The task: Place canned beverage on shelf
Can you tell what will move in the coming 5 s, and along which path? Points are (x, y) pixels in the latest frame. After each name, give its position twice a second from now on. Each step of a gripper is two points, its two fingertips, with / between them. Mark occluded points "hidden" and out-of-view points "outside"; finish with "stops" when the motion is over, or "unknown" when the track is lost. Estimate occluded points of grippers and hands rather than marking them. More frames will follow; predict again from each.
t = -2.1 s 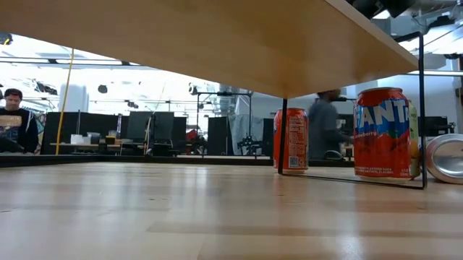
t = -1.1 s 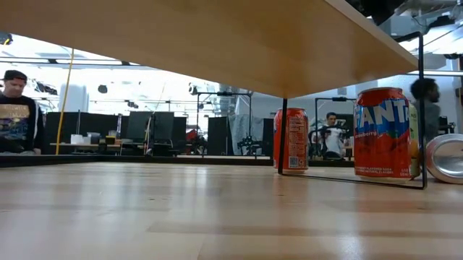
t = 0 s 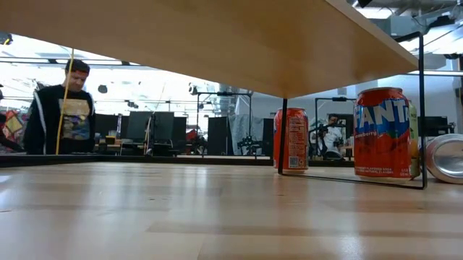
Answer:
black robot gripper: (286, 47)/(318, 51) (282, 52)/(315, 55) (279, 57)/(312, 60) (279, 61)/(311, 65) (279, 65)/(311, 69) (273, 61)/(306, 65) (269, 61)/(302, 65) (268, 61)/(300, 65) (268, 64)/(299, 68) (269, 75)/(297, 78) (271, 90)/(294, 92)

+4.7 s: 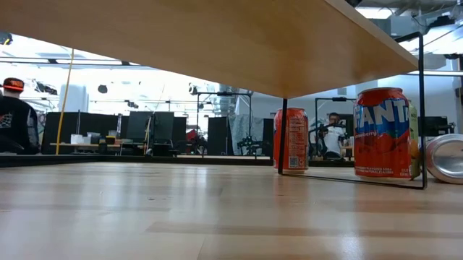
orange-red soda can: (291, 140) (291, 140) (289, 140) (289, 140) (293, 139) (292, 122) hidden hidden hidden hidden (359, 0)
black robot gripper: (269, 81)/(297, 83) (272, 97)/(293, 99) (274, 108)/(299, 108) (271, 116)/(292, 116) (280, 122)/(298, 124) (281, 106)/(297, 109) (283, 75)/(300, 78) (285, 40)/(303, 42) (296, 6)/(317, 8) outside outside

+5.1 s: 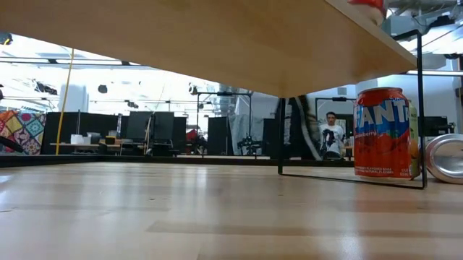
orange-red soda can: (359, 0) (353, 0) (350, 0) hidden hidden (336, 0) stops

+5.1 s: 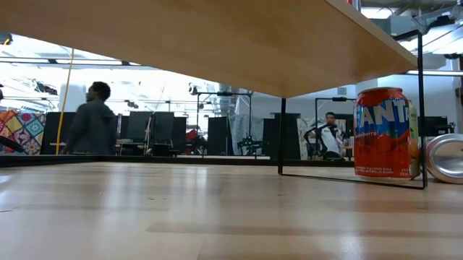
orange-red soda can: (335, 0) (335, 0) (333, 0) (333, 0) (335, 0) (335, 0) (337, 0) (340, 0) (341, 0) (349, 0) (352, 0)

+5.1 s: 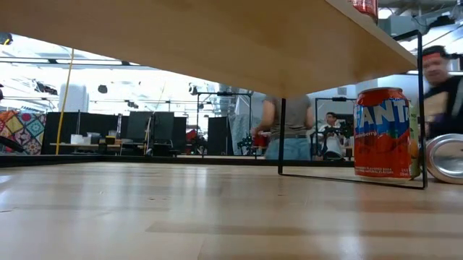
orange-red soda can: (352, 0) (352, 0) (352, 0) (352, 0) (343, 0) (340, 0) (340, 0) (340, 0) (337, 0) (334, 0) (330, 0)
black robot gripper: outside outside outside (354, 4)/(402, 16) (334, 12)/(372, 18) outside outside outside outside outside (412, 51)/(445, 29)

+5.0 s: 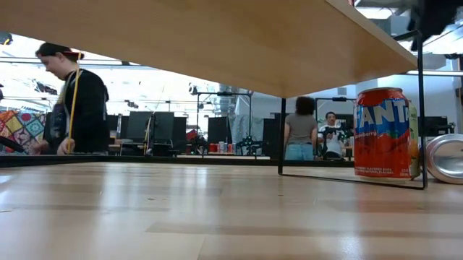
light green Sanzo can: (399, 140) (399, 140) (398, 140) (388, 140) (347, 142) stops
red can with silver ends: (446, 158) (446, 158) (446, 158) (446, 158) (446, 158) (446, 158) (446, 158) (446, 158) (443, 158) (448, 158) (415, 137)
black robot gripper: (412, 51)/(445, 29) (433, 80)/(462, 67) (429, 106)/(462, 95) (408, 126)/(451, 111) (372, 112)/(409, 101) (398, 130)/(441, 130) (398, 139)/(441, 138) (398, 148)/(441, 146) (411, 160)/(456, 156) (415, 162)/(461, 157) (391, 137)/(435, 133)

